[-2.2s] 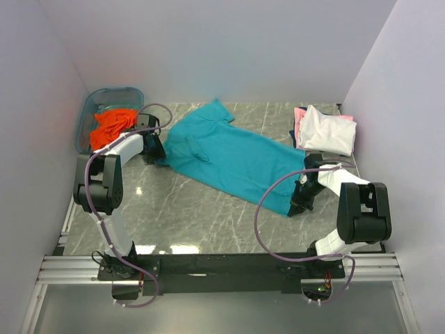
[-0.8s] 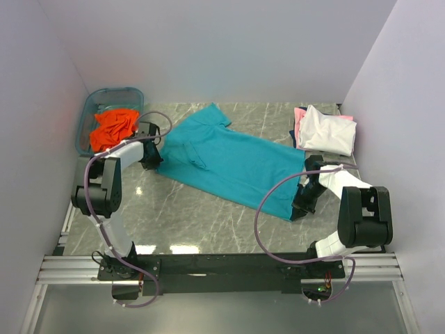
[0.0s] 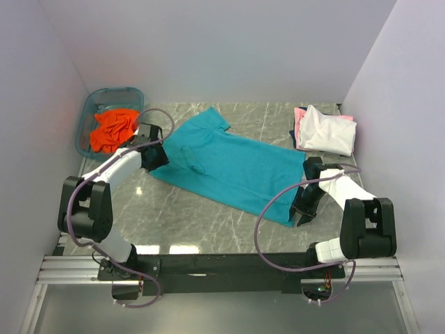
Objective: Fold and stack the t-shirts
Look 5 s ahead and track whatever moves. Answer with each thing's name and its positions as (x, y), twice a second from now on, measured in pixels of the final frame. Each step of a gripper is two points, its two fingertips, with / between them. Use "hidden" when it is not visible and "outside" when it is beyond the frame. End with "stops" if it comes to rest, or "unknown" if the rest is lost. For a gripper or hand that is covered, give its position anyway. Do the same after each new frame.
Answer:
teal t-shirt: (229, 166) (229, 166) (229, 166) (229, 166) (229, 166) (229, 166) (229, 166) (229, 166) (226, 171) (221, 184) (217, 194)
robot's left gripper: (156, 168)/(165, 164) (181, 169)/(191, 165) (190, 172)/(199, 168) (193, 168)/(203, 164) (203, 163)/(213, 160) (207, 161)/(217, 159) (193, 151)/(204, 148) (187, 162)/(197, 159) (182, 170)/(192, 165) (175, 185)/(185, 179) (170, 201)/(180, 194)
robot's right gripper: (290, 221)/(297, 225) (290, 206)/(298, 210) (288, 205)/(296, 209) (288, 205)/(296, 209) (288, 206)/(296, 210) (287, 205)/(295, 209) (279, 197)/(286, 200) (273, 199)/(280, 202) (272, 205)/(278, 208) (271, 216)/(278, 219) (272, 220)/(279, 223)

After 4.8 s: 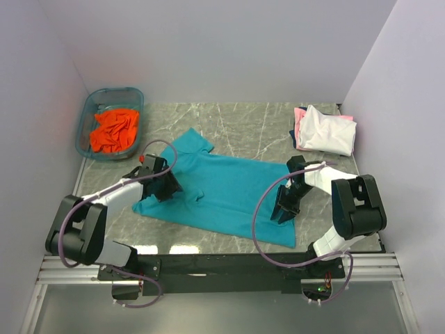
teal t-shirt: (218, 192) (217, 198) (218, 201) stops
robot's left gripper: (172, 196)/(182, 189) (167, 206)/(177, 199) (163, 213)/(173, 205) (162, 193)/(173, 185) (168, 172)/(180, 165) (170, 165)/(182, 158) (170, 164)/(183, 156) (173, 159)/(185, 153) (179, 140)/(188, 136) (182, 141)/(189, 139) (184, 142)/(187, 141)
robot's right gripper: (272, 219)/(279, 222) (273, 222)/(280, 226) (275, 226)/(282, 230) (280, 201)/(288, 204) (289, 183)/(296, 185) (291, 173)/(297, 175) (291, 170)/(296, 171) (293, 171)/(293, 171) stops

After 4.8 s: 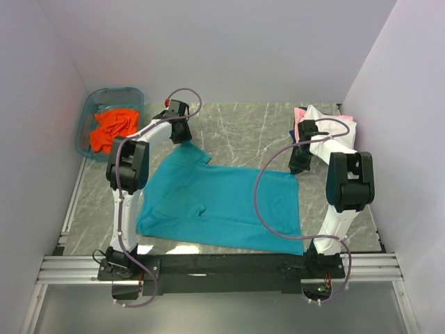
teal t-shirt: (219, 202) (219, 202) (220, 194) (220, 184) (221, 185) (221, 193) (221, 196) stops
robot's left gripper: (183, 142)/(189, 140) (186, 141)/(186, 141) (188, 131)/(188, 131) (187, 114)/(187, 114) (175, 129)/(175, 129) (165, 155)/(165, 155) (159, 166)/(159, 166) (157, 175)/(157, 175) (156, 182)/(163, 178) (172, 176)/(179, 171) (185, 179)/(193, 175)
robot's right gripper: (293, 173)/(293, 173) (292, 174)/(292, 174) (295, 165)/(295, 165) (296, 152)/(296, 152) (294, 157)/(294, 157) (295, 174)/(295, 174) (296, 182)/(296, 182) (295, 194)/(295, 194) (292, 196)/(299, 198) (285, 188)/(292, 190) (283, 198)/(289, 200)

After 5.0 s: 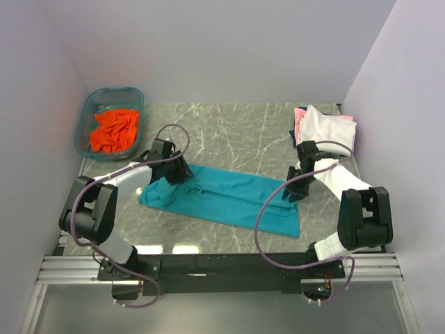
teal t-shirt: (221, 197) (221, 197) (221, 197) (221, 197) (221, 197) (223, 195) (228, 191) (233, 187) stops
robot's left gripper: (186, 180)/(193, 176) (192, 186)/(199, 182) (199, 193)/(206, 190) (195, 181)/(203, 178) (186, 188)/(194, 185) (183, 193)/(190, 190) (191, 175)/(197, 172) (199, 159)/(206, 158) (199, 150)/(209, 149) (200, 161)/(210, 158) (203, 169)/(212, 165)
robot's right gripper: (283, 198)/(289, 200) (281, 199)/(286, 201) (281, 199)/(286, 201) (281, 187)/(287, 189) (280, 205)/(286, 207) (281, 211)/(286, 212) (280, 214)/(284, 215) (271, 219)/(276, 220) (269, 213)/(274, 214) (272, 216)/(277, 217) (268, 225)/(273, 225)

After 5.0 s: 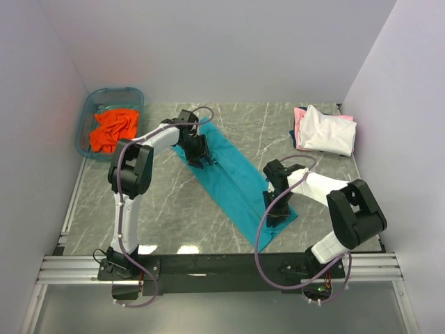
teal t-shirt: (235, 184) (230, 178) (225, 172) stops
robot's left gripper: (203, 168)/(212, 164) (206, 160)/(215, 157) (208, 146)/(217, 143) (210, 136)/(219, 134) (197, 142)/(208, 140) (182, 192)/(194, 190) (185, 219)/(196, 217) (189, 232)/(200, 230) (192, 232)/(200, 231) (195, 233)/(200, 232) (198, 232)/(198, 232)
robot's right gripper: (267, 225)/(272, 226) (250, 233)/(254, 233) (221, 225)/(225, 225) (228, 207)/(234, 207) (242, 219)/(250, 218) (245, 224)/(252, 223) (249, 227)/(250, 227) stops

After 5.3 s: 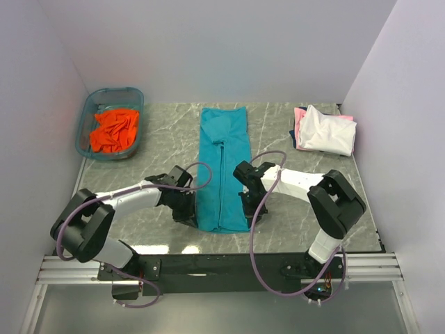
teal t-shirt: (224, 170) (224, 163) (224, 155) (225, 150) (225, 146) stops
robot's left gripper: (197, 226)/(197, 226) (202, 204)/(202, 204) (199, 182)/(199, 182) (202, 158)/(202, 158) (204, 146)/(204, 146) (198, 141)/(208, 137) (193, 153)/(204, 148) (195, 172)/(205, 168) (198, 176)/(207, 171) (198, 177)/(205, 174) (200, 178)/(202, 178)
robot's right gripper: (249, 226)/(249, 226) (245, 211)/(245, 211) (245, 186)/(245, 186) (245, 165)/(245, 165) (246, 152)/(246, 152) (242, 139)/(252, 142) (245, 149)/(255, 152) (248, 173)/(256, 175) (248, 178)/(254, 179) (250, 180)/(251, 180) (250, 180)/(250, 180)

